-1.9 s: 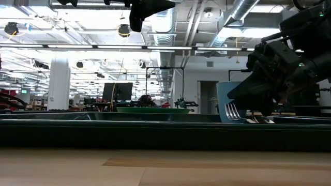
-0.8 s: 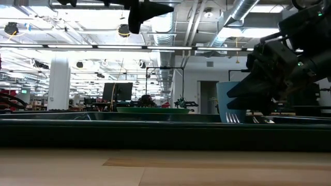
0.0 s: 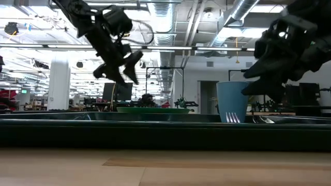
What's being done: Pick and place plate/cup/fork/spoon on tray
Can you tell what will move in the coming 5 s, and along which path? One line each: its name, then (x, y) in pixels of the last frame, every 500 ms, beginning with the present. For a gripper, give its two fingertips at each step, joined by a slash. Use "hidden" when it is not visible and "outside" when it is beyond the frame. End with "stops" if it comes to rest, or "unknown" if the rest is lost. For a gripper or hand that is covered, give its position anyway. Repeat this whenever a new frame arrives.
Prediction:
green plate: (153, 111) (153, 111) (156, 111) (158, 106) (160, 82) (160, 48) (157, 19) (158, 20) (152, 29) (125, 61) (109, 87)
robot's left gripper: (128, 86)/(137, 84) (118, 104)/(127, 103) (125, 113)/(126, 113) (133, 106)/(133, 106) (135, 84)/(135, 84) (133, 44)/(133, 44) (127, 22)/(127, 22) (127, 19)/(127, 19) (121, 10)/(125, 1) (106, 12)/outside (105, 15)/(110, 2)
robot's right gripper: (243, 77)/(242, 94) (245, 72)/(242, 90) (244, 71)/(243, 90) (242, 67)/(241, 86) (233, 52)/(232, 73) (208, 12)/(212, 29) (200, 7)/(208, 19) (192, 17)/(194, 19) (188, 38)/(188, 39) (168, 71)/(168, 72) (169, 91)/(169, 91)

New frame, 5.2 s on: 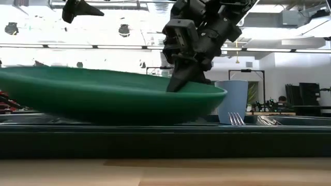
green plate: (103, 96) (115, 103) (101, 109) (95, 111) stops
robot's right gripper: (169, 95)/(170, 96) (171, 101)/(172, 102) (168, 96)/(173, 105) (158, 83)/(167, 98) (192, 71)/(199, 76) (226, 64)/(231, 64) (231, 81)/(238, 82) (230, 83)/(237, 84) (231, 83)/(236, 84) (222, 67)/(226, 69) (238, 42)/(244, 48)

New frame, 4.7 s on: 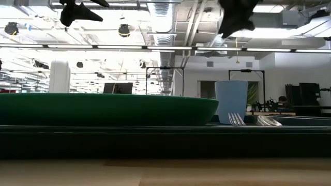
blue cup: (231, 102) (231, 102) (231, 102) (230, 101) (200, 91) (155, 84) (132, 91) (118, 95) stops
robot's left gripper: (103, 20)/(108, 8) (103, 20)/(108, 8) (102, 22)/(107, 11) (102, 22)/(107, 11) (102, 22)/(107, 11) (101, 23)/(107, 12) (101, 24)/(106, 14) (100, 25)/(106, 15) (100, 25)/(106, 14) (101, 15)/(106, 2) (95, 5)/outside
robot's right gripper: (218, 35)/(222, 40) (232, 67)/(241, 72) (227, 93)/(236, 94) (233, 89)/(233, 90) (207, 81)/(207, 81) (162, 75)/(162, 75) (132, 80)/(132, 80) (129, 87)/(131, 88) (122, 80)/(128, 83) (153, 13)/(157, 19) outside

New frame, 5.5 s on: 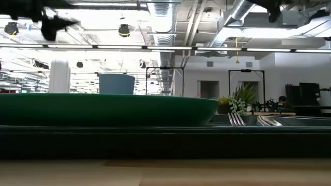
robot's left gripper: (81, 23)/(78, 9) (91, 52)/(88, 39) (90, 54)/(89, 42) stops
robot's right gripper: outside (260, 24)/(255, 35) (256, 43)/(253, 52) (256, 51)/(253, 59) stops

